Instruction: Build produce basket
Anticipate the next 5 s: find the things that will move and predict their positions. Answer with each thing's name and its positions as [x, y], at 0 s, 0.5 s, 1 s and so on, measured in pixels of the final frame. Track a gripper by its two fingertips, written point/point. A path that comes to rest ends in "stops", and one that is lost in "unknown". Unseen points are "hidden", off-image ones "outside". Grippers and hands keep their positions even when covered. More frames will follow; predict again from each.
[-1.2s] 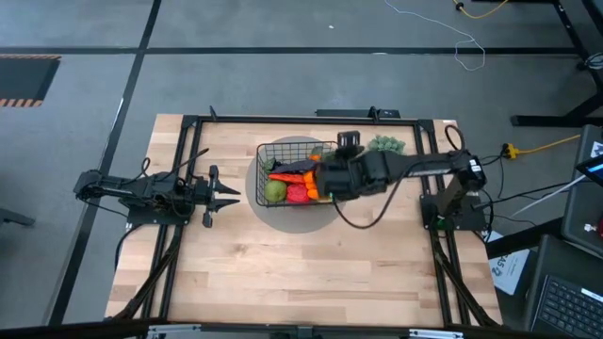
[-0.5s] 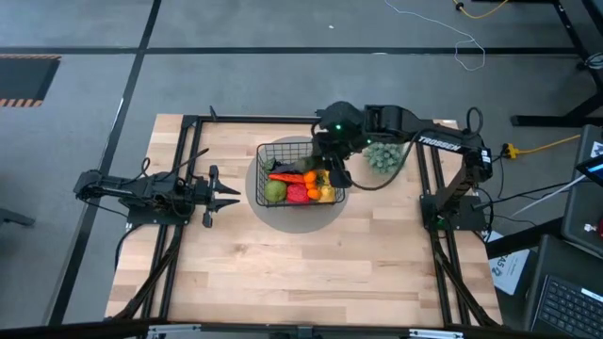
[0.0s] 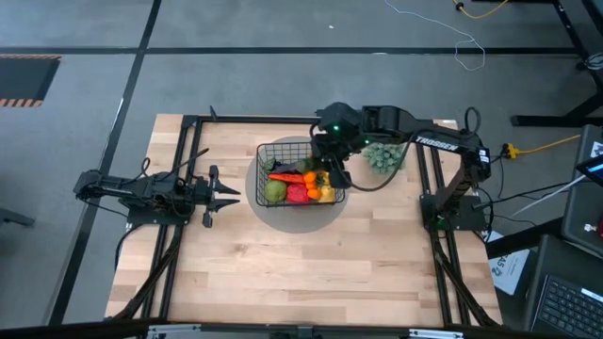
green cucumber: [311, 163] [301, 168] [297, 168] [293, 188] stops
robot's right gripper: [313, 171]/[312, 163] [300, 176]/[298, 169] [297, 178]/[297, 170] [296, 181]/[296, 166] [305, 184]/[306, 170] [313, 186]/[314, 172] [329, 185]/[330, 171] [347, 192]/[346, 175] [368, 196]/[367, 180] [377, 203]/[373, 186] [378, 194]/[378, 179]

